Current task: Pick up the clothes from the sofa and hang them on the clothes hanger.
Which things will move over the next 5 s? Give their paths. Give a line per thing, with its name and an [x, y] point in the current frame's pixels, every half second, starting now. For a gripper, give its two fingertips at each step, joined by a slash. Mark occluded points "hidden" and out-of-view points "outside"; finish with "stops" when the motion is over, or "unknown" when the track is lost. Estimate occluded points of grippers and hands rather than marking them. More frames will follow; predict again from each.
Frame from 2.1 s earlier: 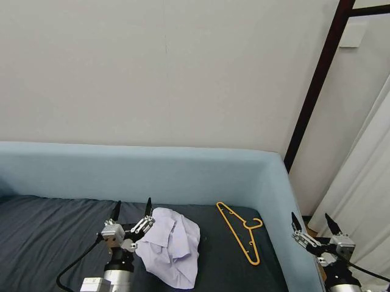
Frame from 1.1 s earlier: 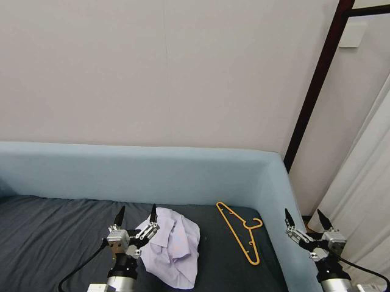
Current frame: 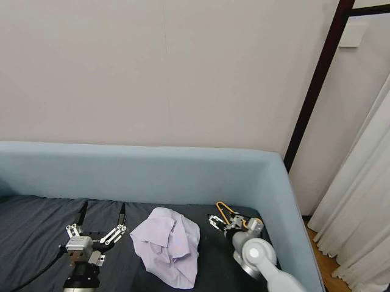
lavender shirt: [169, 246] [169, 246] [169, 246] [170, 246] [174, 238] [190, 205] [210, 172] [210, 218] [210, 244] stops
robot's left gripper: [88, 204]/[122, 205] [86, 208]/[120, 208] [92, 209]/[125, 209] [92, 210]/[125, 209] [95, 209]/[127, 209] [94, 208]/[127, 208] [90, 207]/[123, 206] [101, 206]/[132, 205] [87, 213]/[118, 212] [85, 216]/[116, 215] [80, 220]/[112, 219]
robot's right gripper: [230, 226]/[215, 215] [208, 228]/[192, 220] [205, 239]/[189, 231] [199, 239]/[193, 236] [196, 226]/[196, 226] [198, 162]/[198, 162] [219, 92]/[219, 92] [235, 245]/[235, 245] [237, 273]/[233, 274] [237, 234]/[221, 234] [240, 213]/[222, 216]

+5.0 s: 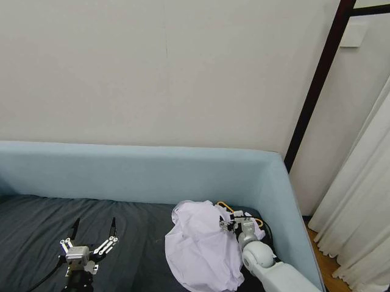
lavender shirt: [208, 244] [208, 244] [209, 244] [207, 240] [201, 215] [197, 183] [189, 181] [206, 255] [208, 255] stops
robot's left gripper: [80, 220]/[112, 219] [81, 220]/[114, 219] [88, 219]/[119, 218] [88, 218]/[120, 217] [89, 216]/[120, 215] [83, 213]/[115, 211] [85, 212]/[116, 210] [93, 209]/[123, 207] [91, 210]/[120, 208] stops
robot's right gripper: [240, 213]/[222, 216] [244, 222]/[230, 224] [239, 223]/[235, 224] [232, 197]/[231, 197] [216, 154]/[216, 154] [210, 72]/[210, 72] [193, 81]/[193, 81] [248, 231]/[248, 231] [277, 232]/[268, 232] [286, 254]/[264, 256] [241, 248]/[221, 258]

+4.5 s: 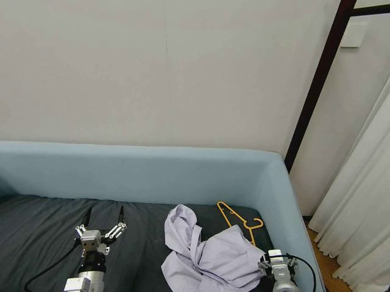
lavender shirt: [210, 257] [211, 257] [211, 257] [210, 257] [206, 256] [202, 256] [202, 236] [209, 195] [212, 220] [211, 251] [211, 251]
robot's left gripper: [92, 210]/[120, 208] [91, 212]/[120, 210] [85, 213]/[115, 211] [86, 214]/[116, 212] [87, 214]/[117, 212] [87, 214]/[116, 211] [86, 212]/[116, 210] [84, 212]/[114, 209] [83, 215]/[113, 211] [83, 216]/[113, 213] [86, 217]/[116, 214]
robot's right gripper: [286, 254]/[264, 256] [241, 248]/[221, 258] [227, 263]/[212, 276] [227, 271]/[218, 281] [224, 273]/[224, 273] [207, 250]/[207, 250] [210, 185]/[210, 185] [217, 90]/[217, 90] [200, 163]/[200, 163] [221, 255]/[221, 255] [240, 232]/[231, 231]

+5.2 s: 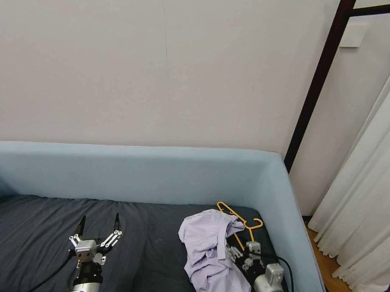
lavender shirt: [211, 251] [211, 251] [211, 251] [211, 251] [211, 251] [211, 251] [211, 251] [209, 251] [209, 251] [209, 245] [210, 230]
robot's right gripper: [240, 239]/[227, 240] [237, 251]/[220, 266] [246, 250]/[230, 265] [245, 246]/[227, 259] [243, 244]/[226, 258] [242, 238]/[228, 253] [242, 235]/[229, 251] [230, 233]/[217, 249] [226, 234]/[216, 244] [217, 237]/[216, 238] [216, 198]/[216, 198]

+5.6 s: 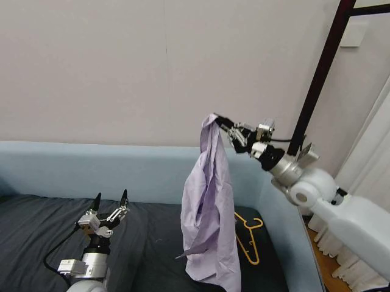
lavender shirt: [211, 213] [204, 211] [197, 212] [194, 217] [197, 217] [199, 215] [194, 204] [177, 178] [181, 218] [184, 223] [185, 223]
robot's left gripper: [101, 195]/[124, 192] [129, 193]/[147, 201] [149, 202]/[158, 221] [168, 200]/[171, 220] [179, 208]/[180, 223] [173, 213]/[173, 217] [156, 198]/[156, 198] [148, 158]/[148, 158] [200, 244]/[205, 248] [168, 246]/[182, 257] [142, 226]/[160, 237]
robot's right gripper: [215, 118]/[215, 118] [207, 107]/[207, 107] [187, 118]/[187, 119] [188, 127]/[188, 128] [192, 127]/[192, 127] [197, 124]/[197, 124] [211, 112]/[210, 112] [216, 67]/[216, 67] [199, 149]/[199, 150] [196, 140]/[196, 140] [197, 141]/[197, 141]

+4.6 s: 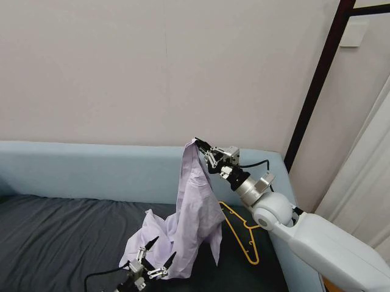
lavender shirt: [184, 222] [185, 223] [183, 221] [183, 220] [183, 220] [183, 219] [183, 219] [168, 186] [160, 165] [172, 181] [174, 186]
robot's left gripper: [162, 241]/[177, 254] [143, 222]/[161, 232] [160, 228]/[177, 238] [169, 227]/[187, 237] [175, 223]/[191, 229] [171, 223]/[178, 225] [160, 215]/[160, 215] [111, 115]/[111, 115] [97, 90]/[97, 90] [92, 100]/[92, 100] [109, 129]/[109, 129]
robot's right gripper: [196, 140]/[196, 140] [197, 141]/[197, 141] [195, 137]/[195, 137] [194, 136]/[193, 136] [194, 136]/[193, 136] [195, 136]/[195, 136] [205, 135]/[205, 135] [220, 113]/[220, 113] [229, 108]/[229, 108] [240, 94]/[239, 94] [230, 150]/[230, 150]

